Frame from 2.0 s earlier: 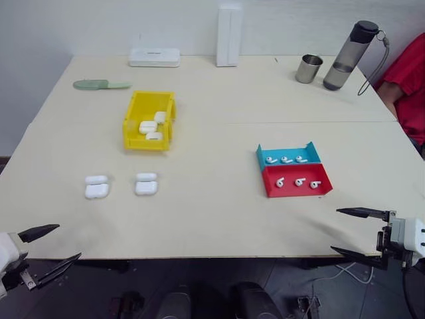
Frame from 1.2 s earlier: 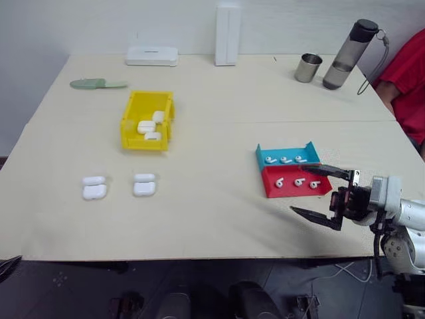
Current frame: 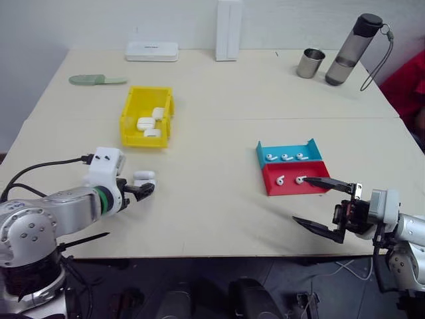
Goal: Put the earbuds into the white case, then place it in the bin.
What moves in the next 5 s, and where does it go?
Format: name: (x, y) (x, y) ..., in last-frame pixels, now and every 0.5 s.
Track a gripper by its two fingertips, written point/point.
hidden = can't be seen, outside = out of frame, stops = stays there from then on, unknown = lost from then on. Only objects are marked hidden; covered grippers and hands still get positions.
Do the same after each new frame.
white earbud case: (144, 181) (154, 179) (157, 178) (155, 183) (181, 186) (206, 194) (225, 199) (230, 200) (234, 201) (234, 201) (232, 197)
white earbud: (315, 181) hidden hidden (319, 183) hidden hidden (321, 185) (323, 184) (325, 184) (324, 183) (322, 178)
white earbud: (301, 157) (306, 158) (308, 159) (304, 158) (306, 159) (305, 158) (307, 159) (309, 158) stops
red and blue tray: (294, 168) (297, 169) (300, 170) (296, 169) (298, 170) (298, 170) (300, 170) (301, 170) stops
left gripper: (138, 189)/(154, 186) (147, 186)/(167, 187) (148, 184)/(166, 187) (147, 184)/(165, 195) (175, 181)/(190, 202) (200, 186)/(216, 212) (219, 189)/(236, 219) (224, 189)/(240, 220) (228, 190)/(244, 221) (228, 191)/(244, 221) (226, 187)/(243, 217)
right gripper: (302, 179)/(292, 217) (303, 181)/(292, 220) (303, 182)/(292, 220) (302, 183)/(290, 222) (321, 183)/(308, 220) (343, 182)/(330, 218) (350, 169)/(343, 204) (339, 173)/(334, 198) (329, 177)/(326, 191) (321, 178)/(323, 187) (319, 173)/(320, 182)

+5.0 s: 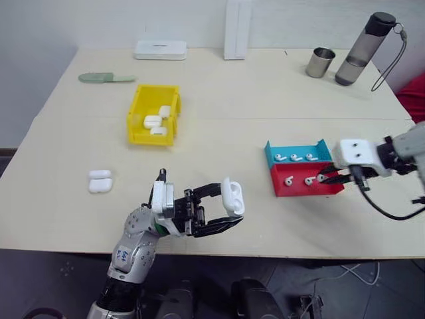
white earbud case: (232, 197) (226, 181) (229, 180) (231, 177) (231, 179) (234, 184) (234, 189) (234, 185) (219, 179) stops
white earbud: (322, 178) (277, 157) (241, 169) (238, 170) (240, 169) (243, 176) (241, 179) (240, 176) (224, 171) stops
left gripper: (226, 187)/(243, 217) (220, 175)/(236, 204) (222, 173)/(239, 203) (225, 172)/(241, 202) (225, 173)/(241, 203) (229, 176)/(243, 207) (230, 179)/(243, 211) (228, 174)/(244, 208) (214, 171)/(230, 201) (212, 171)/(228, 199) (214, 170)/(231, 198)
right gripper: (319, 173)/(320, 182) (273, 150)/(271, 164) (237, 160)/(235, 176) (234, 161)/(232, 177) (237, 161)/(235, 175) (241, 169)/(240, 183) (244, 171)/(245, 190) (279, 157)/(284, 201) (382, 190)/(361, 217) (345, 126)/(329, 155) (311, 140)/(306, 156)

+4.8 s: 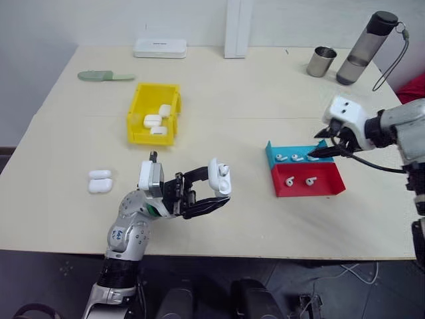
white earbud case: (219, 177) (221, 176) (220, 175) (220, 175) (220, 174) (223, 161) (226, 157) (227, 157) stops
white earbud: (224, 169) (225, 168) (224, 167) (224, 167) (224, 165) (228, 154) (231, 150) (232, 150) (232, 151) stops
white earbud: (312, 158) (305, 157) (308, 162) (307, 161) (305, 148) (288, 112) (249, 140) (239, 152) (236, 159) (234, 161) (231, 164)
red and blue tray: (305, 169) (297, 168) (297, 174) stops
left gripper: (214, 170)/(230, 198) (215, 169)/(232, 197) (215, 168)/(232, 194) (215, 168)/(232, 194) (215, 167)/(232, 193) (218, 156)/(235, 183) (221, 152)/(239, 178) (222, 153)/(240, 178) (222, 155)/(240, 180) stops
right gripper: (314, 137)/(307, 154) (307, 144)/(303, 159) (308, 155)/(307, 165) (307, 157)/(306, 163) (305, 146)/(303, 152) (287, 105)/(284, 116) (249, 134)/(245, 146) (238, 147)/(234, 158) (235, 153)/(231, 164) (233, 156)/(229, 168) (234, 154)/(232, 177)

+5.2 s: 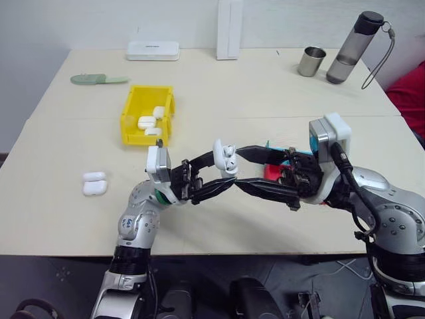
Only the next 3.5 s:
white earbud case: (225, 159) (223, 162) (239, 178) (242, 181) (202, 146) (137, 87) (155, 120) (153, 122)
left gripper: (220, 155)/(236, 178) (218, 155)/(233, 181) (233, 164)/(245, 194) (240, 169)/(246, 196) (196, 140)/(210, 161) (124, 90)/(149, 94) (134, 96)/(159, 104) (122, 168)/(137, 198)
right gripper: (235, 151)/(234, 181) (277, 159)/(274, 183) (232, 168)/(234, 177) (242, 181)/(242, 185) (302, 165)/(292, 183) (329, 143)/(299, 173) (323, 148)/(294, 177) (320, 174)/(303, 211)

